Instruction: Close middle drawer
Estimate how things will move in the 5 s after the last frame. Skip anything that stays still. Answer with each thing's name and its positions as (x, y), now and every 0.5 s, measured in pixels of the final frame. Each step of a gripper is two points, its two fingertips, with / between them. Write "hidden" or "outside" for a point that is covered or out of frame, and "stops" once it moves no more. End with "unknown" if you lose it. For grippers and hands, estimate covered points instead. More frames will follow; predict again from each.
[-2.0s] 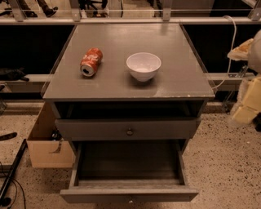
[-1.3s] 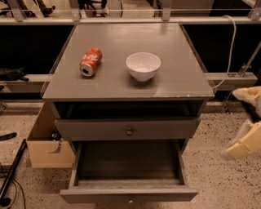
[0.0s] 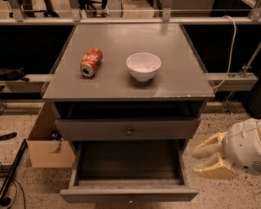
robot gripper: (193, 154)/(194, 170) (185, 163)/(186, 175) (177, 172)/(177, 180) (172, 179)/(171, 184) (171, 182)/(171, 187) (169, 186)/(168, 190) (168, 186)/(168, 190) (167, 186)/(167, 190) (160, 188)/(160, 192) (156, 190)/(155, 193) (161, 197)/(160, 201)

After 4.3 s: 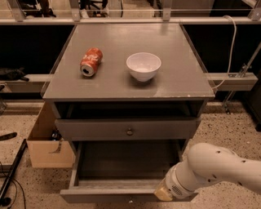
gray wooden drawer with knob: (129, 170) (129, 170) (129, 170) (129, 170) (129, 170) (129, 170) (129, 170) (129, 165) (129, 161) (129, 156) (129, 152)
robot gripper: (156, 190)/(155, 193) (158, 194)/(158, 197) (166, 205)/(166, 207) (164, 206)/(164, 207) (156, 207)/(157, 207) (156, 207)/(157, 207) (155, 207)/(157, 207) (153, 207)/(156, 207) (152, 207)/(154, 207) (151, 201)/(154, 202) (150, 194)/(153, 196)

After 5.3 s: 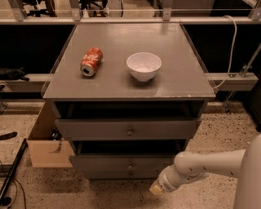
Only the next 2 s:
robot gripper: (150, 189)/(153, 192) (149, 180)/(151, 183) (147, 171)/(150, 174) (145, 175)/(147, 178) (142, 179)/(145, 181)

